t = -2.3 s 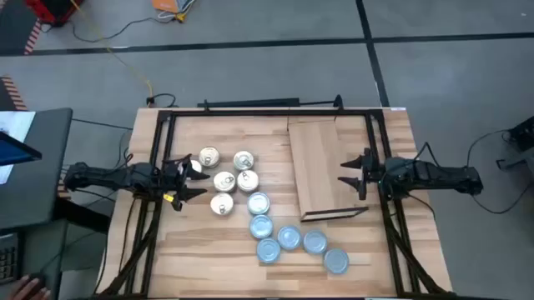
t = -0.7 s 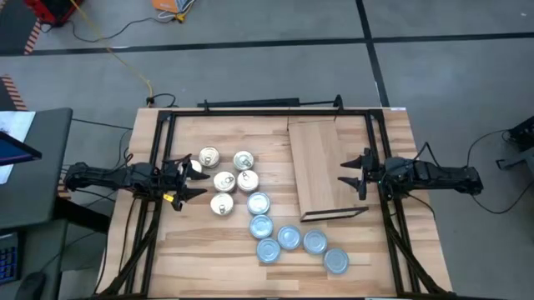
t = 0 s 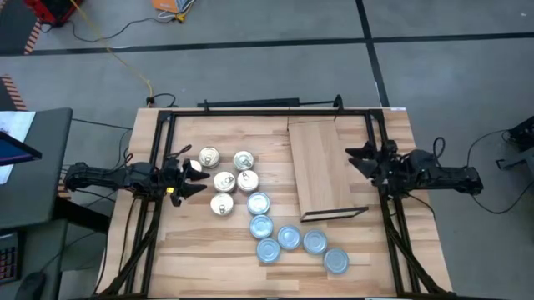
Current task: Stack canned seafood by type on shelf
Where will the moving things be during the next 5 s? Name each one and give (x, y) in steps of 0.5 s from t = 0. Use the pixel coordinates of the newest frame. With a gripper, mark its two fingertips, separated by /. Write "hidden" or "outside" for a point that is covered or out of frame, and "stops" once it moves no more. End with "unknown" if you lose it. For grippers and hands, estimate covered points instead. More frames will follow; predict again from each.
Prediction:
gold pull-tab can with blue label: (248, 181) (248, 181) (248, 181) (248, 181) (248, 181) (248, 181) (248, 181) (249, 179) (255, 178) (258, 179) hidden
robot's left gripper: (210, 178)/(208, 187) (204, 171)/(201, 183) (205, 166)/(206, 177) (206, 168)/(207, 179) (211, 170)/(212, 182) (214, 173)/(216, 185) (215, 173)/(216, 185) (215, 174)/(216, 186) (214, 174)/(215, 186) (213, 175)/(215, 186) (210, 171)/(213, 185)
robot's right gripper: (349, 159)/(346, 150) (353, 157)/(349, 146) (310, 159)/(312, 148) (272, 165)/(279, 153) (255, 175)/(262, 164) (257, 177)/(262, 168) (258, 175)/(260, 171) (256, 179)/(259, 175) (268, 179)/(270, 176) (273, 177)/(274, 173) (262, 198)/(257, 177)

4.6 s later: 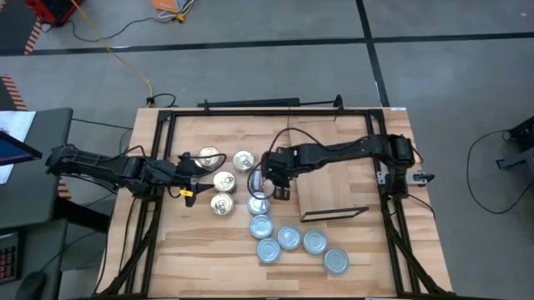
gold pull-tab can with blue label: (259, 179) hidden hidden hidden hidden hidden hidden hidden (293, 152) (306, 154) (310, 151)
robot's left gripper: (213, 173)/(215, 184) (210, 171)/(213, 186) (208, 172)/(212, 187) (209, 175)/(211, 191) (209, 179)/(210, 194) (209, 180)/(210, 195) (212, 161)/(217, 177) (215, 150)/(221, 167) (216, 156)/(222, 172) stops
robot's right gripper: (273, 181)/(273, 176) (263, 197)/(256, 176) (263, 195)/(250, 177) (264, 191)/(250, 174) (265, 189)/(249, 175) (267, 186)/(256, 177) (271, 177)/(264, 169) (280, 164)/(278, 154) (296, 158)/(297, 151) (305, 156)/(308, 148) (309, 150)/(313, 144)

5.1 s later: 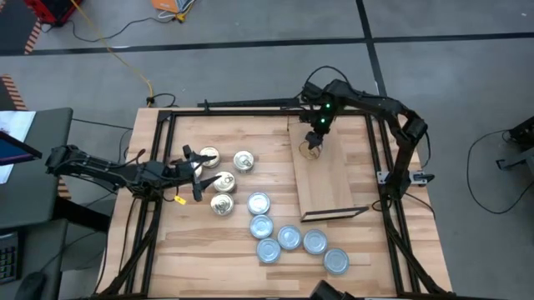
robot's left gripper: (217, 158)/(222, 175) (219, 162)/(222, 179) (219, 162)/(222, 179) (219, 162)/(222, 179) (220, 164)/(222, 182) (220, 164)/(222, 182) (220, 164)/(222, 182) (218, 154)/(223, 170) (225, 162)/(229, 177) (225, 194)/(225, 210) (224, 205)/(223, 220)
robot's right gripper: (309, 150)/(314, 143) (312, 148)/(318, 142) (318, 147)/(325, 141) (320, 150)/(325, 144) (320, 147)/(324, 143) (320, 157)/(323, 153) (319, 153)/(323, 152) (327, 140)/(337, 137) (298, 141)/(303, 127) (276, 174)/(278, 156) (268, 178)/(270, 159)

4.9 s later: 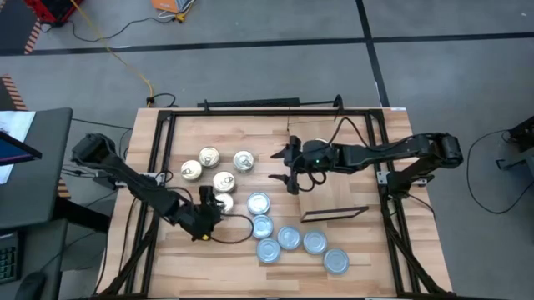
gold pull-tab can with blue label: (222, 204) (222, 204) (222, 204) (222, 204) (228, 221) (231, 227) (231, 223) (232, 216) (232, 207) (233, 198) (235, 192)
robot's left gripper: (224, 204)/(223, 219) (224, 207)/(223, 216) (221, 211)/(220, 216) (217, 218)/(217, 218) (216, 225)/(216, 225) (221, 238)/(222, 249) (223, 216)/(234, 231) (222, 208)/(234, 222) (217, 205)/(227, 216) (222, 191)/(237, 204) (230, 183)/(245, 195)
robot's right gripper: (269, 176)/(271, 157) (266, 183)/(267, 164) (265, 183)/(266, 163) (265, 183)/(266, 163) (265, 182)/(267, 163) (273, 185)/(276, 167) stops

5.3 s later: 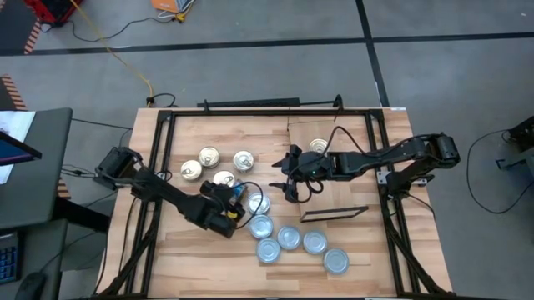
gold pull-tab can with blue label: (236, 191) (237, 191) (241, 181) (266, 157) (290, 153) (309, 149) (319, 146) stops
robot's left gripper: (229, 185)/(242, 196) (232, 187)/(240, 195) (238, 172)/(243, 182) (266, 153)/(268, 163) (291, 147)/(290, 157) (309, 145)/(306, 153) (322, 136)/(318, 144) (320, 142)/(315, 152) (318, 140)/(311, 154) (312, 138)/(306, 154) (290, 140)/(288, 155)
robot's right gripper: (269, 184)/(272, 166) (270, 185)/(273, 167) (278, 186)/(278, 167) (298, 172)/(303, 153) (306, 153)/(312, 135) (323, 139)/(332, 123) (325, 133)/(334, 117) (323, 137)/(332, 121) (327, 134)/(337, 119) (329, 136)/(339, 122) (319, 150)/(327, 135)

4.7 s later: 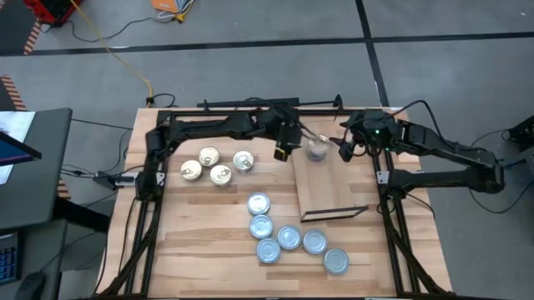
gold pull-tab can with blue label: (221, 176) (221, 176) (221, 176) (221, 176) (221, 176) (221, 176) (222, 183) (234, 195) (236, 196) (235, 194) hidden
robot's left gripper: (304, 130)/(300, 146) (279, 153)/(278, 168) (257, 176)/(258, 191) (228, 177)/(231, 191) (223, 180)/(224, 193) (219, 184)/(220, 189) (220, 195)/(220, 195) (219, 200)/(219, 200) (229, 199)/(229, 205) (239, 179)/(236, 194) (245, 188)/(237, 201)
robot's right gripper: (329, 139)/(339, 125) (304, 162)/(309, 145) (277, 191)/(279, 172) (274, 179)/(275, 159) (271, 173)/(273, 153) (272, 172)/(274, 152) (276, 179)/(277, 159) (276, 180)/(277, 159) (278, 179)/(279, 159) (291, 163)/(296, 144) (303, 159)/(309, 141)

